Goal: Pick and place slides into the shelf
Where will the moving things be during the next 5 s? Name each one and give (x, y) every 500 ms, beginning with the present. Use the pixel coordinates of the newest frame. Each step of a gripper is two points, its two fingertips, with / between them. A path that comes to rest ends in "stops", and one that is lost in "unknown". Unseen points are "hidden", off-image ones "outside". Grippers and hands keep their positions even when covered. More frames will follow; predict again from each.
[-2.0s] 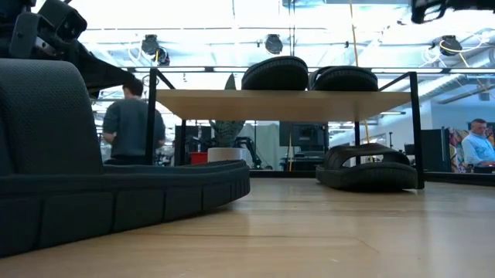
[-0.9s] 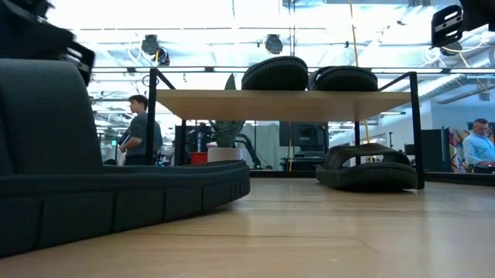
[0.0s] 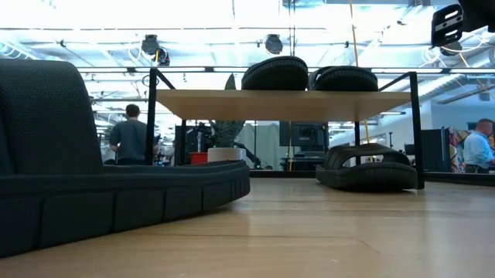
black slide sandal: (89, 168) (89, 168) (89, 168) (89, 168) (89, 168) (103, 168) (124, 168) (152, 162) (187, 150) (221, 139) (245, 150)
robot's left gripper: outside outside outside outside outside (34, 74)/outside (102, 139)/(56, 182) (108, 61)/(103, 64) (205, 74)/(206, 75) (226, 114)/(227, 115) (242, 139)/(243, 140)
robot's right gripper: outside outside (460, 3)/(460, 3) (447, 9)/(447, 9) (444, 11)/(444, 11) (440, 16)/(440, 16) (436, 26)/(436, 26) (436, 16)/(436, 16) (436, 9)/(436, 9) (436, 1)/(436, 1) (436, 0)/(436, 0)

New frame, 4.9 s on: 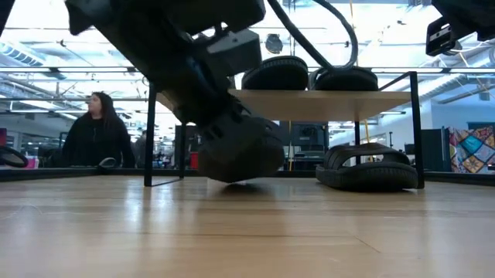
black slide sandal: (242, 150) (257, 153) (272, 155) (281, 170) (286, 170) (286, 170) (286, 170) (286, 170) (287, 170) (289, 168) (291, 168)
robot's left gripper: (239, 138)/(240, 139) (249, 140)/(250, 141) (262, 146)/(263, 147) (275, 164)/(281, 168) (275, 149)/(291, 166) (293, 116)/(305, 145) (315, 148)/(315, 149) (299, 172)/(299, 172) (288, 188)/(288, 188) (292, 188)/(292, 188) (261, 59)/(261, 59)

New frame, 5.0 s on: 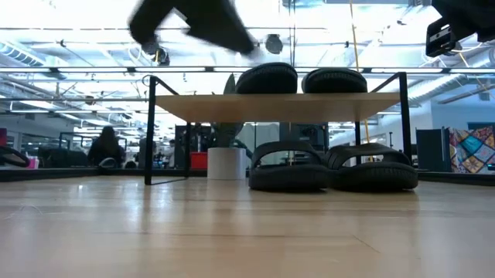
wooden shelf with black frame: (278, 122) (278, 122) (278, 122) (280, 122) (287, 122) (294, 121) stops
black slide sandal: (267, 79) (267, 79) (267, 79) (269, 79) (277, 78) (286, 77) (291, 77) stops
black slide sandal: (334, 81) (334, 81) (334, 81) (336, 81) (343, 81) (351, 81) stops
robot's left gripper: (261, 59)/(261, 59) (162, 42)/(162, 42) (146, 73)/(146, 73) (145, 92)/(145, 92) (158, 99)/(158, 99) (169, 99)/(169, 99) (171, 95)/(171, 95) (159, 97)/(159, 97) (141, 59)/(141, 60) outside outside
robot's right gripper: (437, 2)/(437, 2) (436, 3)/(436, 3) (436, 11)/(436, 11) (436, 12)/(436, 12) (436, 12)/(436, 12) (436, 16)/(436, 16) (436, 18)/(436, 18) (436, 19)/(436, 19) (436, 20)/(436, 20) (437, 26)/(437, 26) (437, 21)/(437, 21)

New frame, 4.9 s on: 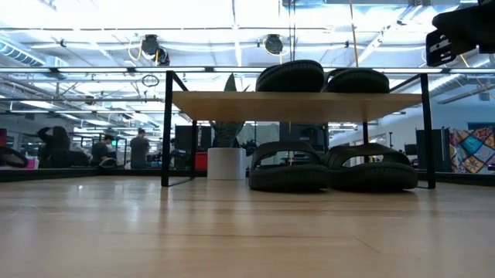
robot's left gripper: outside outside (122, 15)/(122, 15) (119, 42)/(119, 42) (122, 53)/(122, 53) (115, 50)/(115, 50) (107, 53)/(107, 53) (112, 59)/(112, 59) (117, 63)/(117, 63) stops
robot's right gripper: (437, 21)/(437, 21) (447, 17)/(447, 17) (438, 10)/(438, 10) (421, 38)/(421, 38) (417, 34)/(417, 34) (437, 12)/(437, 12) outside (424, 16)/(424, 16) (426, 20)/(426, 20) (429, 38)/(429, 38) (417, 35)/(417, 35)

